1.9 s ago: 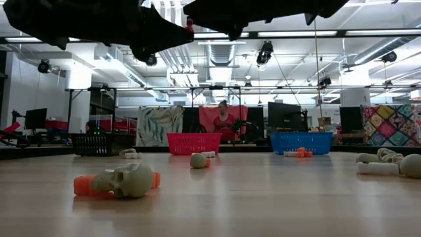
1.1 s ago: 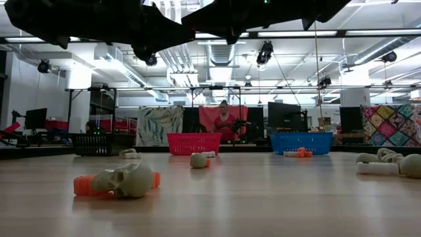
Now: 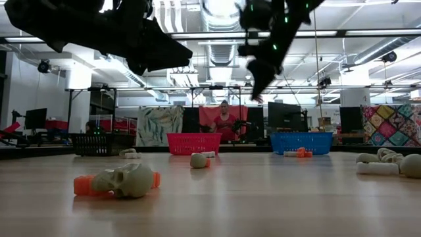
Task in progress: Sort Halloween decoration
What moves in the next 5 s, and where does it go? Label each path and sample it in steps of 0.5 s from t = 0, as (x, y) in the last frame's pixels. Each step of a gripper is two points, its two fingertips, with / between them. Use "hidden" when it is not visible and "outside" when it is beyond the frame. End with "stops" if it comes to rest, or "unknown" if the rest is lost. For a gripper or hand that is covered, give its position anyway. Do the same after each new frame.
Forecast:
orange plastic block: (259, 99) (290, 122) (298, 131) hidden hidden hidden hidden hidden hidden hidden hidden
robot's left gripper: (188, 62)/(190, 56) (188, 62)/(191, 56) (188, 62)/(190, 56) (188, 62)/(190, 56) (182, 57)/(186, 51) (179, 49)/(183, 43) (180, 48)/(184, 42) (180, 53)/(185, 48) (180, 56)/(185, 53) stops
robot's right gripper: (254, 100)/(254, 100) (288, 125)/(288, 125) (288, 133)/(289, 132) (284, 131)/(287, 130) (276, 117)/(280, 119) (260, 99)/(264, 103) (282, 86)/(284, 91) (351, 122)/(355, 124) (392, 128)/(402, 130) (392, 149)/(407, 148) (384, 160)/(399, 161)

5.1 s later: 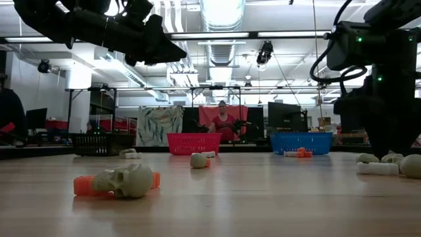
small plastic skull: (391, 157) (390, 157) (374, 143) (295, 105) (261, 86) (247, 72) (220, 88) (210, 114) (210, 126) hidden hidden
robot's left gripper: (179, 58)/(185, 56) (179, 58)/(185, 55) (180, 57)/(185, 54) (180, 54)/(185, 51) (180, 54)/(185, 50) (180, 52)/(186, 48) (178, 46)/(184, 42) (174, 42)/(179, 38) (174, 44)/(179, 40) (174, 44)/(179, 40) (173, 50)/(178, 46)
robot's right gripper: (385, 161)/(399, 161) (388, 161)/(396, 161) (369, 146)/(376, 147) (289, 105)/(294, 109) (254, 86)/(258, 91) (242, 74)/(245, 78) (216, 89)/(219, 92) (208, 118)/(211, 119) (208, 126)/(210, 127) (207, 126)/(211, 127) (210, 112)/(214, 114)

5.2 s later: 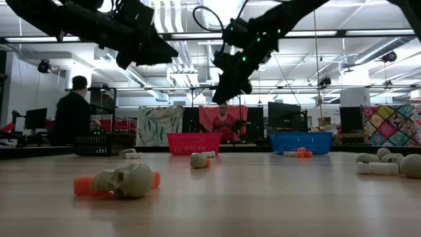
robot's left gripper: (171, 60)/(176, 55) (172, 65)/(174, 56) (126, 80)/(123, 72) (24, 106)/outside outside outside outside outside (2, 130)/(1, 130) (85, 92)/(85, 92) (105, 112)/(105, 112)
robot's right gripper: (215, 101)/(218, 103) (225, 78)/(226, 82) (228, 69)/(228, 73) (227, 67)/(227, 70) (228, 68)/(228, 72) (232, 75)/(231, 79) (231, 76)/(231, 80) (230, 76)/(230, 79) (232, 77)/(232, 80) (256, 84)/(255, 88) (257, 82)/(255, 85)

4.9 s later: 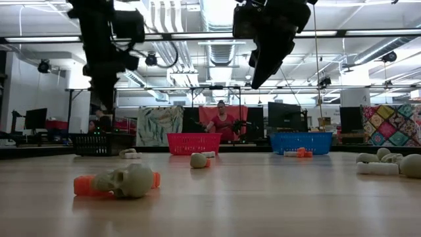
white plastic block: (108, 107) (101, 125) hidden hidden hidden hidden hidden hidden hidden hidden hidden
small plastic skull: (368, 161) (368, 161) (368, 161) (368, 161) (368, 161) (368, 161) (368, 161) (368, 161) (368, 161) (368, 161) (357, 161)
robot's left gripper: (108, 107)/(108, 107) (101, 124)/(101, 124) (95, 136)/(95, 137) (101, 130)/(102, 134) (127, 99)/(130, 100) (156, 70)/(157, 67) (165, 69)/(166, 66) (168, 66)/(169, 63) stops
robot's right gripper: (257, 82)/(255, 85) (256, 82)/(255, 85) (256, 83)/(255, 86) (251, 82)/(250, 85) (240, 87)/(239, 90) (270, 110)/(270, 113) (342, 115)/(337, 117) (365, 117)/(343, 120) (383, 136)/(356, 137) (376, 145)/(351, 146) (367, 160)/(345, 158)

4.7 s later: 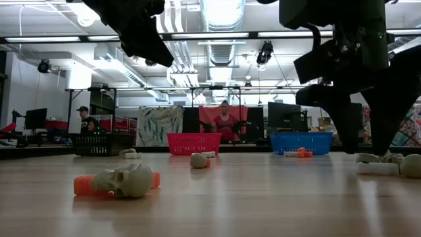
small plastic skull: (368, 161) (351, 161) (339, 159) (254, 105) (194, 82) (202, 112) (207, 130) hidden hidden hidden hidden
robot's left gripper: (170, 65)/(171, 62) (170, 64)/(171, 61) (171, 63)/(172, 60) (174, 49)/(176, 45) (166, 24)/(167, 19) (163, 21)/(163, 15) (163, 23)/(164, 18) (162, 25)/(163, 20) (140, 51)/(141, 45) (103, 71)/(100, 66) (27, 108)/(17, 104)
robot's right gripper: (380, 150)/(355, 150) (357, 160)/(338, 157) (341, 166)/(335, 164) (252, 106)/(250, 107) (191, 82)/(192, 83) (196, 119)/(198, 120) (206, 130)/(208, 130) (205, 129)/(208, 130) (202, 106)/(205, 107) (206, 87)/(207, 89) (219, 86)/(219, 89)

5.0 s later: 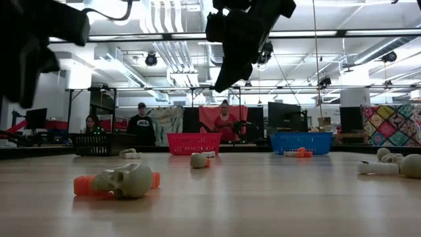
orange plastic block: hidden hidden hidden hidden hidden hidden (8, 142) (101, 68) hidden hidden (170, 1)
robot's left gripper: (27, 108)/(17, 104) outside outside outside outside outside outside (111, 75)/(111, 75) outside outside outside
robot's right gripper: (219, 86)/(219, 89) (219, 83)/(219, 86) (218, 82)/(218, 85) (217, 82)/(218, 85) (217, 81)/(218, 85) (217, 81)/(218, 85) (235, 74)/(234, 78) (234, 52)/(232, 56) (189, 23)/(188, 28) (183, 8)/(181, 19) (176, 5)/(177, 16)

